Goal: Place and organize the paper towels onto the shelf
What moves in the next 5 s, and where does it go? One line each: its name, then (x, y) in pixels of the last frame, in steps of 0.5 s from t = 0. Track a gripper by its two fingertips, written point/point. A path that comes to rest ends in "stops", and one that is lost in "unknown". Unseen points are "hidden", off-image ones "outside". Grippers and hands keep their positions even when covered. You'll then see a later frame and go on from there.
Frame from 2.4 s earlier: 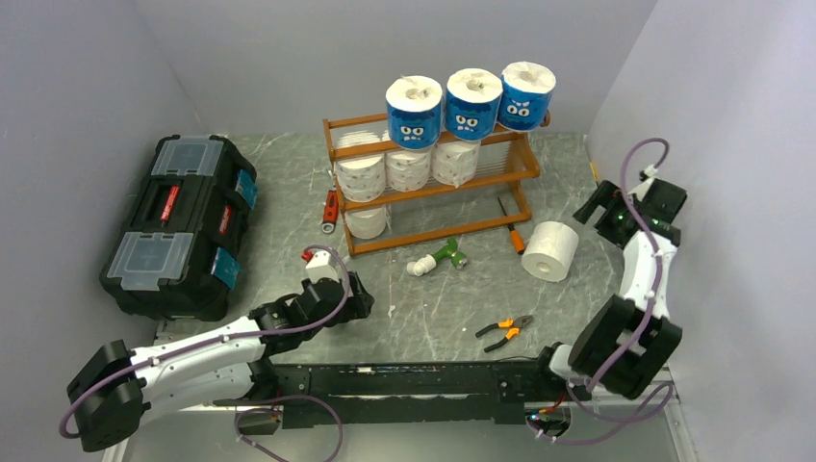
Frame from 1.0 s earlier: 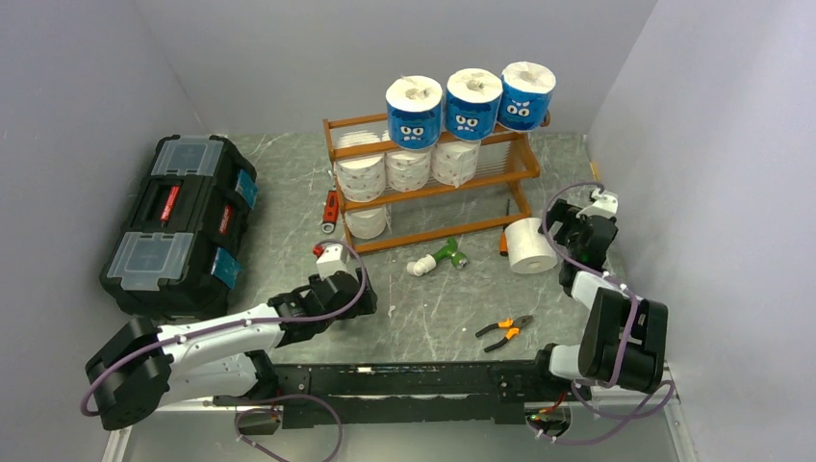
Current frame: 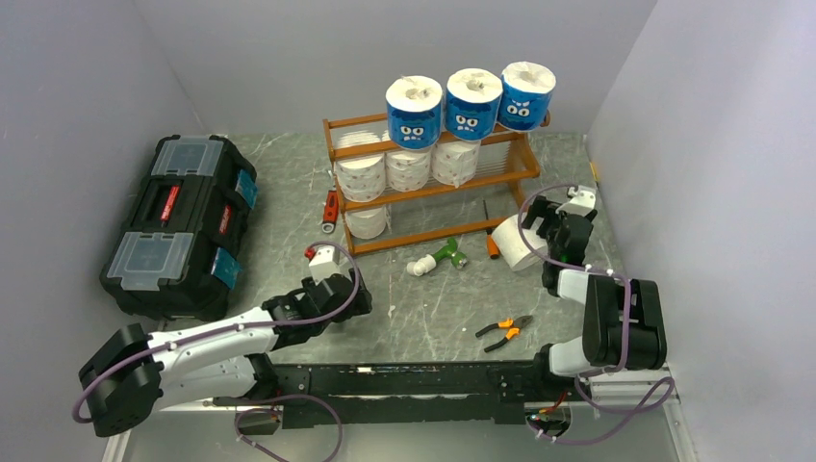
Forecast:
white paper towel roll: (518, 241) (517, 242) (516, 243) (516, 243) (521, 239) (528, 234) stops
robot's left gripper: (339, 301)/(369, 295) (337, 303)/(368, 298) (329, 298)/(361, 292) (322, 299)/(354, 294) (317, 298)/(348, 293) (314, 300)/(346, 295) stops
robot's right gripper: (530, 206)/(564, 214) (525, 207)/(561, 211) (525, 207)/(561, 211) (525, 207)/(561, 211) (525, 207)/(561, 211) (527, 208)/(563, 214) (549, 204)/(576, 230) (543, 212)/(562, 243) (538, 235)/(552, 263) (535, 229)/(548, 253) (533, 228)/(545, 249)

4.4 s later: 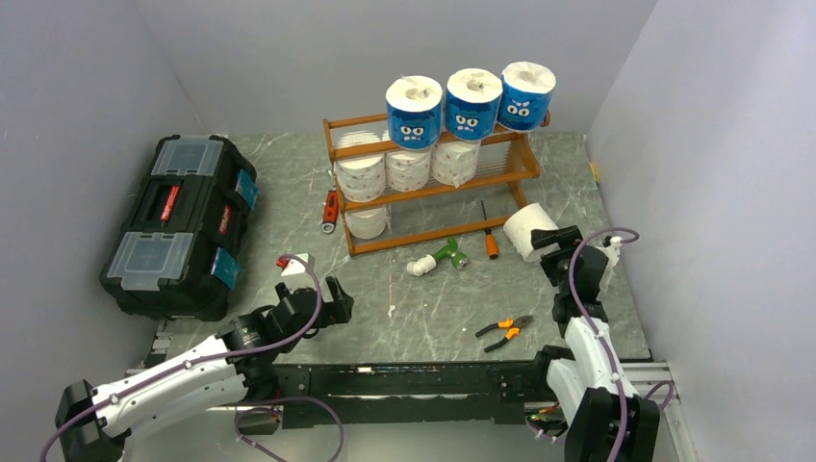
white paper towel roll: (532, 232) (532, 232) (531, 234) (527, 239) (523, 245) (519, 272) (519, 272) (513, 272) (500, 273) (491, 272) (487, 271)
robot's left gripper: (318, 302)/(351, 299) (318, 302)/(351, 299) (317, 303)/(351, 299) (317, 302)/(350, 298) (318, 302)/(351, 298) (318, 305)/(351, 302) (319, 309)/(351, 305) (331, 304)/(362, 304) (344, 304)/(375, 307) (349, 304)/(379, 307) (356, 299)/(385, 303)
robot's right gripper: (536, 230)/(548, 255) (533, 228)/(545, 250) (531, 228)/(544, 248) (533, 231)/(540, 241) (537, 229)/(546, 236) (523, 220)/(543, 227) (529, 237)/(558, 260) (520, 242)/(542, 265) (497, 254)/(517, 274) (508, 258)/(531, 279) (488, 261)/(508, 278)

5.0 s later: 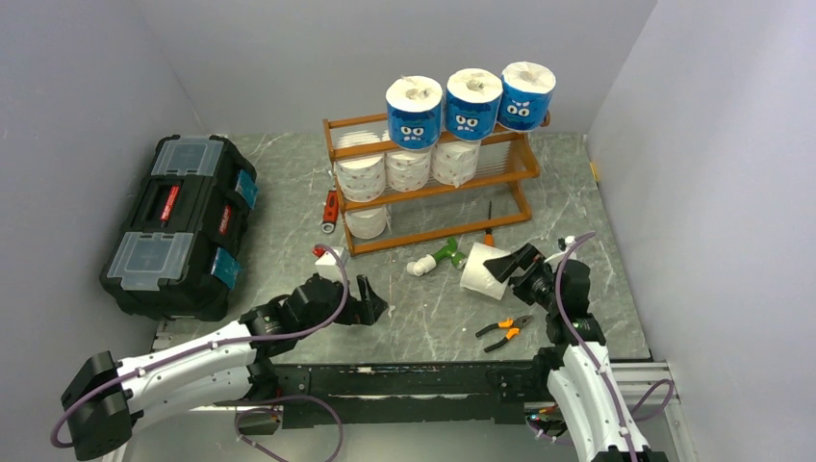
white paper towel roll: (487, 271) (484, 271) (481, 271) (481, 271) (479, 271) (482, 272) (498, 259) (499, 259) (467, 260) (451, 285) (445, 296)
robot's left gripper: (356, 299)/(386, 303) (359, 302)/(389, 306) (360, 299)/(388, 303) (359, 299)/(388, 303) (357, 302)/(385, 305) (356, 302)/(383, 306) (350, 303)/(378, 306) (346, 305)/(374, 306) (339, 306)/(368, 307) stops
robot's right gripper: (486, 262)/(506, 278) (484, 268)/(503, 284) (484, 263)/(501, 278) (483, 262)/(497, 275) (484, 266)/(491, 272) (487, 268)/(494, 274) (501, 256)/(513, 258) (497, 253)/(511, 256) (456, 259)/(472, 255) (436, 291)/(451, 283) (425, 301)/(450, 288)

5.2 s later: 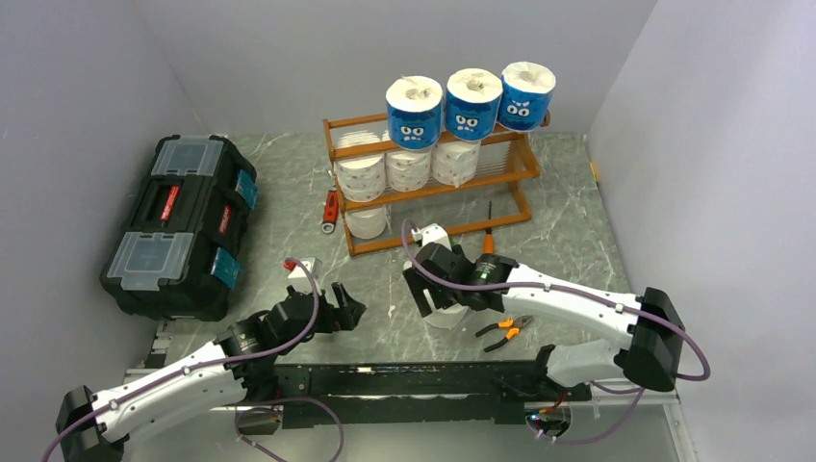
white paper towel roll: (445, 297) (445, 297) (445, 297) (445, 297) (445, 297) (445, 297) (446, 295) (446, 291) (447, 267) (448, 242) (444, 226)
robot's right gripper: (422, 301)/(453, 285) (457, 248)/(495, 257) (482, 255)/(512, 277) (469, 267)/(494, 283) (450, 283)/(476, 292) (451, 283)/(475, 291) (454, 286)/(470, 291) (457, 283)/(471, 287) (473, 251)/(487, 259) (467, 230)/(480, 239) (455, 219)/(467, 228)

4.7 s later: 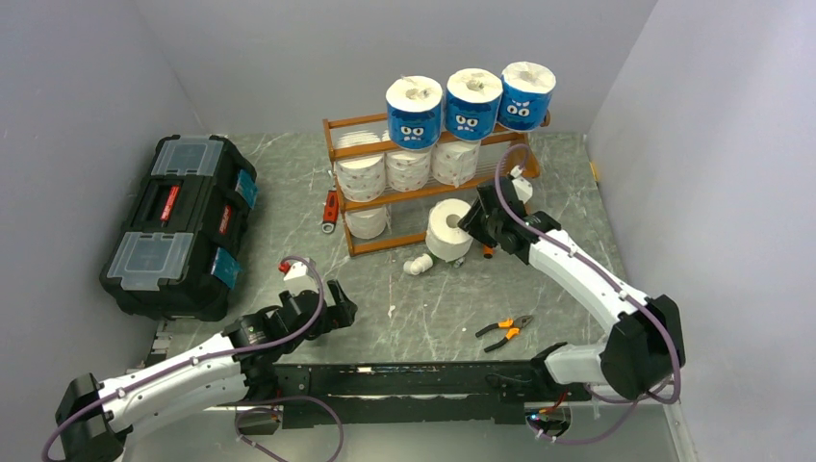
white paper towel roll: (449, 230) (439, 223) (429, 216) (423, 214) stops
robot's right gripper: (462, 223)/(474, 231) (450, 215)/(461, 224) (441, 205)/(452, 213) (433, 203)/(443, 212) (431, 202)/(441, 211) (425, 202)/(439, 215) (424, 202)/(443, 219) (427, 208)/(449, 223) (421, 230)/(454, 234) (431, 231)/(464, 232) (434, 231)/(452, 231)

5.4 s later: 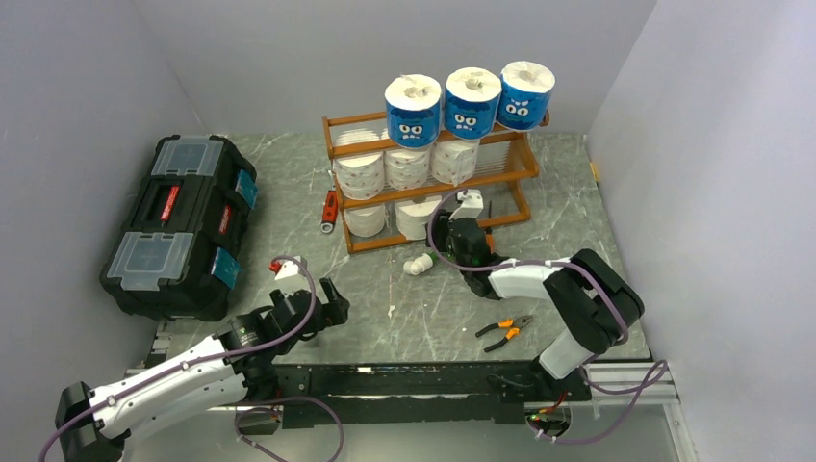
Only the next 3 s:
robot's right gripper: (427, 225)/(444, 225) (419, 222)/(437, 222) (442, 214)/(456, 216) (447, 213)/(453, 215) (435, 207)/(439, 209) (426, 208)/(431, 210) (435, 201)/(454, 207)

